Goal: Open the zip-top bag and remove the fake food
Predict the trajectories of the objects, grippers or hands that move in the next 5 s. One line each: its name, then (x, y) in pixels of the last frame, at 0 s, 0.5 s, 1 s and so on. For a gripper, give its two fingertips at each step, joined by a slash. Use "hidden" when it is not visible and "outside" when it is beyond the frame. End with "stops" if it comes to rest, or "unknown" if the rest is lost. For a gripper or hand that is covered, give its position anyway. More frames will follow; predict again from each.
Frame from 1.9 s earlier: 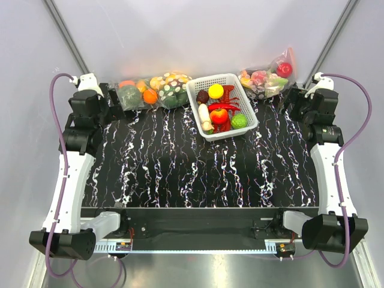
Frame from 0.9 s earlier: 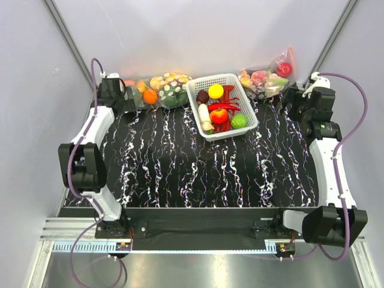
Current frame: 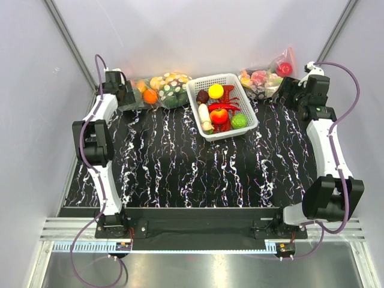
clear zip-top bag with blue zipper and fake fruit: (137, 95) (138, 96) (138, 110) (139, 127) (139, 139) (139, 142) (138, 143) (138, 143) (138, 144) (139, 144) (143, 142)
robot's left gripper: (118, 104)/(131, 101) (125, 107)/(125, 107) (130, 121)/(130, 121) (132, 141)/(132, 141) (131, 159)/(131, 159) (134, 162)/(134, 162) (136, 160)/(136, 160) (137, 161)/(137, 161) (139, 161)/(139, 161) (138, 161)/(139, 161) (138, 150)/(150, 150)
robot's right gripper: (274, 96)/(293, 101) (273, 96)/(292, 101) (258, 91)/(277, 93) (210, 103)/(224, 101) (178, 123)/(189, 119) (165, 140)/(176, 136) (165, 145)/(177, 140) (162, 145)/(172, 139) (164, 138)/(166, 137) (166, 138)/(166, 138) (169, 137)/(169, 137)

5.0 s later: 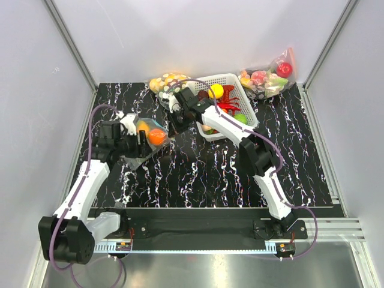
clear zip-top bag with blue zipper and fake fruit: (143, 142) (150, 144) (154, 145) (157, 145) (160, 147) (163, 149) (167, 159) (172, 163) stops
robot's left gripper: (139, 149)/(151, 150) (152, 139)/(164, 145) (160, 138)/(172, 146) (166, 137)/(173, 142) (171, 141)/(171, 141) (172, 144)/(172, 144) (175, 147)/(175, 147) (176, 153)/(176, 153) (175, 155)/(175, 155) stops
robot's right gripper: (170, 137)/(170, 137) (172, 137)/(172, 137) (170, 137)/(170, 137) (169, 136)/(169, 136) (170, 130)/(170, 130) (185, 124)/(194, 123) (184, 141)/(192, 134) (177, 150)/(183, 140) (178, 151)/(183, 142) (178, 151)/(182, 142) (175, 151)/(180, 141)

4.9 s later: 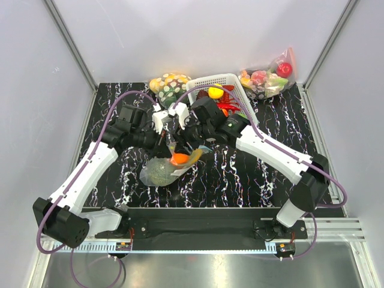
robot's left gripper: (172, 156)/(172, 156) (172, 155)/(172, 155) (171, 156)/(171, 156) (170, 157)/(170, 157) (170, 156)/(170, 156) (163, 153)/(170, 158) (159, 151)/(168, 159) (153, 149)/(165, 158) (155, 150)/(167, 160) (165, 155)/(170, 159) (169, 157)/(169, 157)
robot's right gripper: (175, 151)/(181, 141) (174, 150)/(180, 140) (173, 151)/(181, 139) (173, 151)/(181, 139) (171, 147)/(174, 144) (171, 146)/(171, 146) (169, 149)/(169, 149) (168, 152)/(168, 152) (168, 153)/(168, 153) (170, 153)/(170, 153) (173, 155)/(173, 155)

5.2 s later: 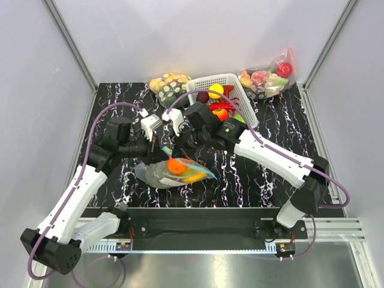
clear zip-top bag with blue zipper and fake fruit: (173, 171) (173, 170) (173, 170) (173, 170) (173, 169) (173, 166) (172, 163) (167, 157) (167, 153) (166, 152) (160, 141)
robot's left gripper: (169, 157)/(169, 157) (170, 155)/(170, 155) (170, 155)/(170, 155) (170, 155)/(170, 155) (171, 153)/(171, 153) (171, 149)/(171, 149) (170, 145)/(170, 145) (161, 139)/(161, 139) (152, 132)/(152, 132) (149, 131)/(149, 131) (157, 129)/(157, 129)
robot's right gripper: (173, 155)/(173, 155) (169, 157)/(176, 148) (167, 152)/(173, 143) (167, 149)/(170, 146) (168, 148)/(169, 147) (169, 146)/(170, 146) (173, 146)/(174, 146) (179, 152)/(179, 151) (188, 157)/(189, 156) (197, 161)/(197, 160) (187, 155)/(197, 145)

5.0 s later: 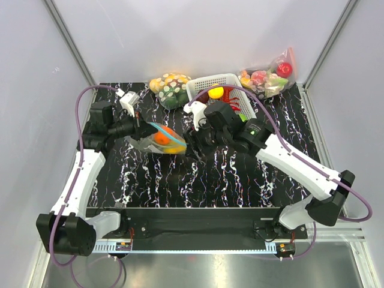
clear zip-top bag with blue zipper and fake fruit: (159, 140) (168, 149) stops
robot's left gripper: (158, 129)/(158, 129) (160, 132)/(160, 132) (160, 138)/(160, 138) stops
robot's right gripper: (186, 154)/(196, 144) (180, 140)/(189, 131) (174, 139)/(183, 130) (174, 143)/(182, 135) (174, 140)/(183, 132) (176, 139)/(185, 131) (175, 141)/(183, 134) (170, 146)/(177, 139) (167, 149)/(173, 142) (167, 139)/(174, 132) (168, 136)/(175, 130)

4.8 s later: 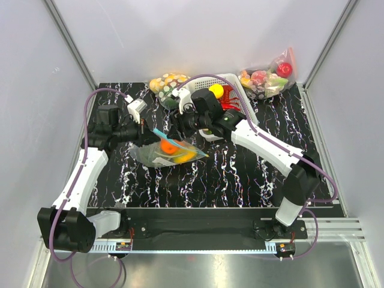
robot's left gripper: (161, 138)/(161, 138) (161, 138)/(161, 138) (161, 138)/(161, 138) (161, 138)/(161, 138) (160, 135)/(160, 135) (150, 119)/(159, 121) (146, 138)/(158, 138) (153, 138)/(165, 137) (163, 142)/(166, 142) (158, 139)/(158, 139) (151, 134)/(151, 134)
robot's right gripper: (168, 136)/(175, 130) (168, 136)/(175, 130) (168, 139)/(174, 133) (169, 139)/(175, 135) (169, 139)/(169, 139) (164, 131)/(164, 131) (168, 134)/(168, 134) (168, 132)/(168, 132) (168, 132)/(168, 132) (171, 130)/(171, 130) (186, 132)/(186, 132)

